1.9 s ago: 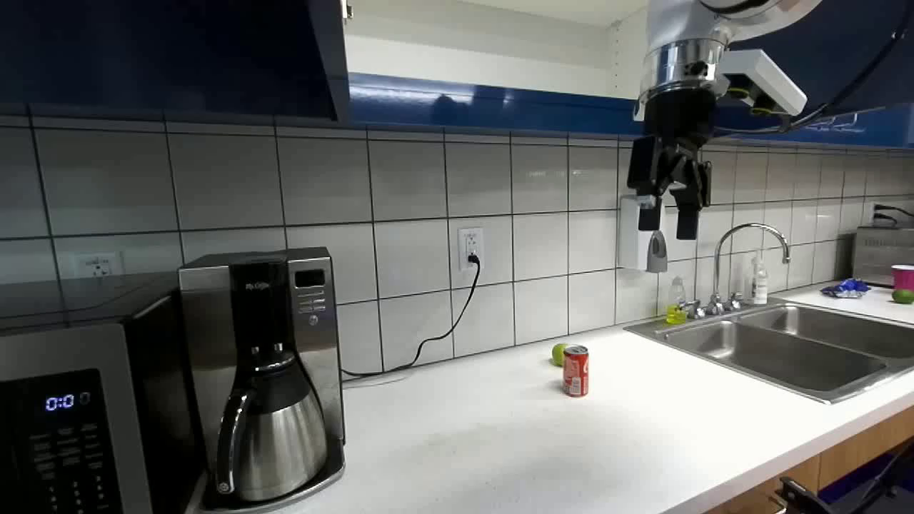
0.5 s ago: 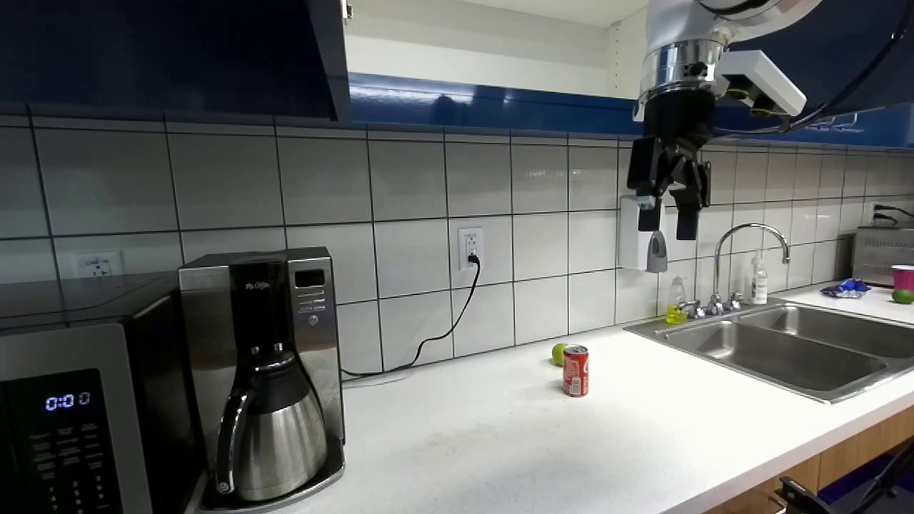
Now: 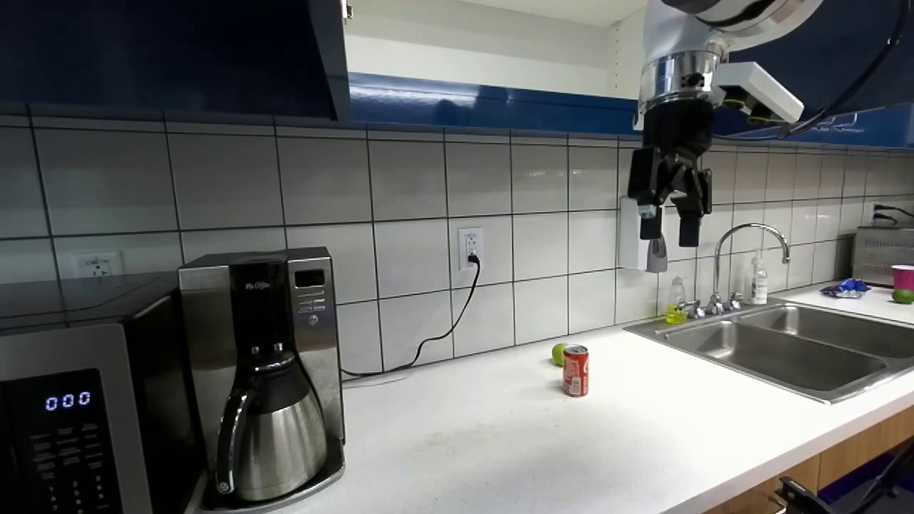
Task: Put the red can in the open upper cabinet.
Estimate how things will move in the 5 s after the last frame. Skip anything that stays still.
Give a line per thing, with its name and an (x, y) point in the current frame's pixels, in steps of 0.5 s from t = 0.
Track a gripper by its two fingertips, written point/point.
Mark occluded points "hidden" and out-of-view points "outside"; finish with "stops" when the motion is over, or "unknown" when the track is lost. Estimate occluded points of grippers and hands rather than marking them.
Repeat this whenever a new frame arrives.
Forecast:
gripper: (685, 246)/(653, 240) (681, 278)/(647, 278) (660, 315)/(626, 320) (643, 346)/(611, 355) (628, 363)/(597, 374) (615, 360)/(586, 373) (610, 360)/(581, 374) (611, 357)/(582, 371) (607, 356)/(578, 371) stops

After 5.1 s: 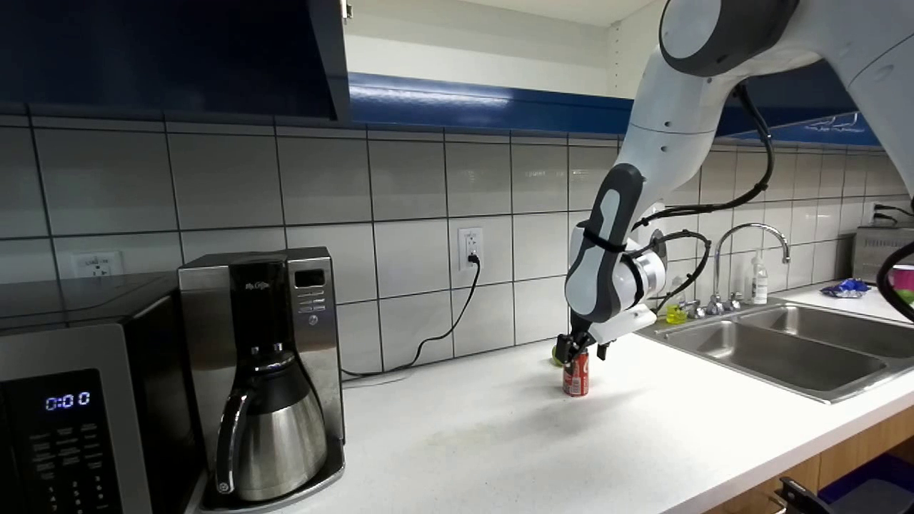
red soda can: (576, 371) (576, 371) (577, 371) (571, 372) (565, 373) (560, 370) (555, 359) (551, 345) (550, 328) (553, 306) (556, 291)
gripper: (599, 358)/(572, 373) (595, 358)/(567, 373) (588, 362)/(568, 373) (584, 363)/(565, 373) (577, 366)/(558, 376) (570, 363)/(551, 374) (566, 351)/(546, 361) (561, 338)/(541, 348) (561, 321)/(540, 330) (563, 299)/(542, 308) (569, 286)/(546, 295)

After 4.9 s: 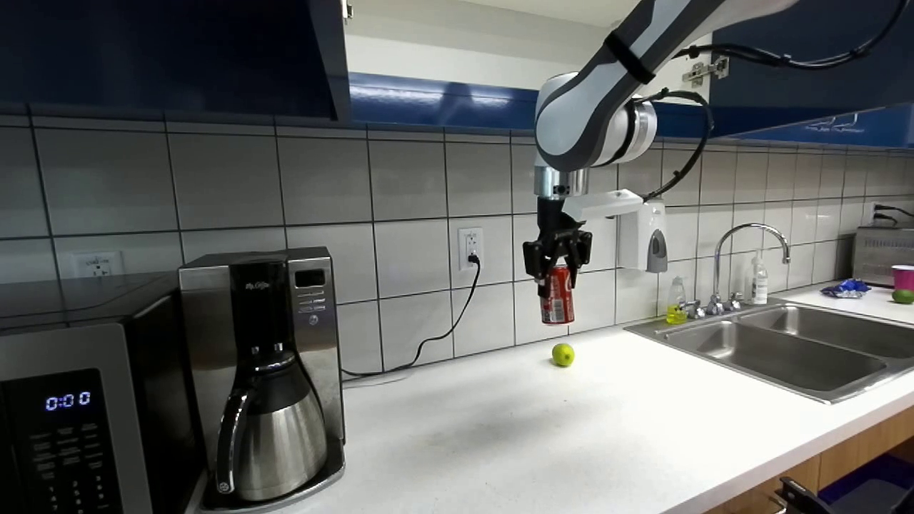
red soda can: (556, 294) (562, 267) (561, 229) (552, 196) (547, 164) (544, 130) (540, 95) (530, 74) (517, 61) (514, 47) (508, 36)
gripper: (568, 288)/(546, 296) (575, 262)/(552, 269) (576, 224)/(551, 230) (565, 193)/(540, 198) (560, 161)/(535, 164) (558, 129)/(533, 130) (555, 93)/(528, 93) (546, 71)/(519, 69) (533, 63)/(505, 60) (530, 49)/(502, 46) (524, 34)/(495, 29)

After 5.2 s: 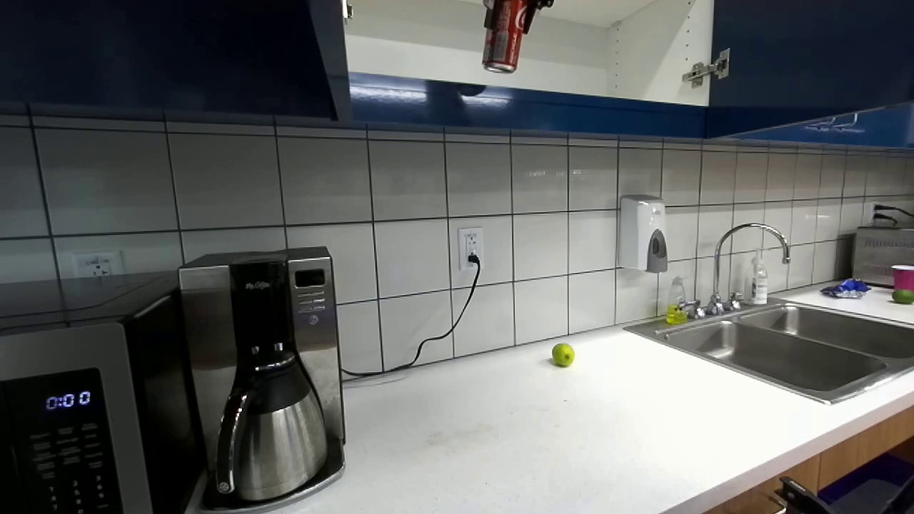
red soda can: (504, 34) (498, 36) (494, 39) (492, 45) (490, 51) stops
gripper: (520, 34)/(491, 29) (514, 35)/(485, 30) (509, 39)/(480, 34) (507, 49)/(479, 45) (505, 54)/(477, 51) (506, 55)/(478, 52) (510, 55)/(479, 52) (515, 61)/(474, 57) (519, 56)/(478, 52) (523, 48)/(481, 43) (529, 28)/(485, 21)

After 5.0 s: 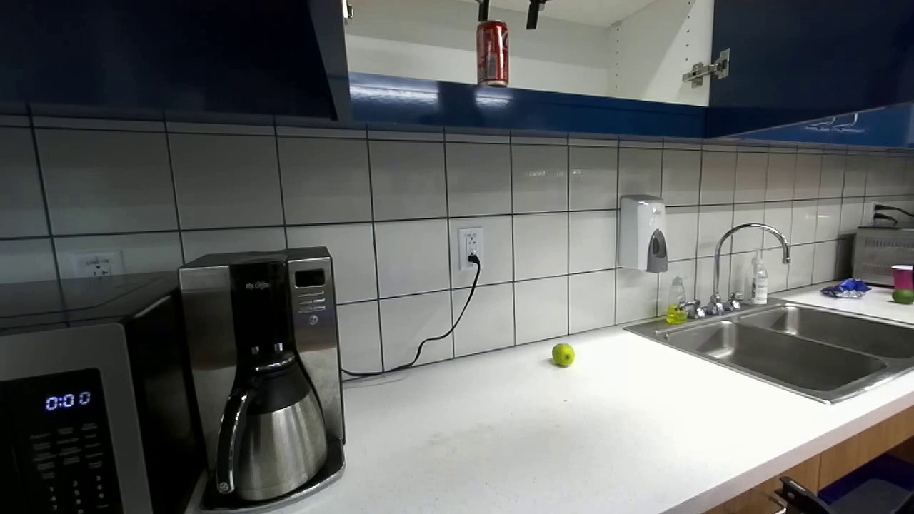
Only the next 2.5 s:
gripper: (529, 28)/(485, 21) (542, 10)/(497, 0) (568, 20)/(521, 9) (595, 61)/(548, 53) (611, 94)/(565, 89) (613, 94)/(567, 89)

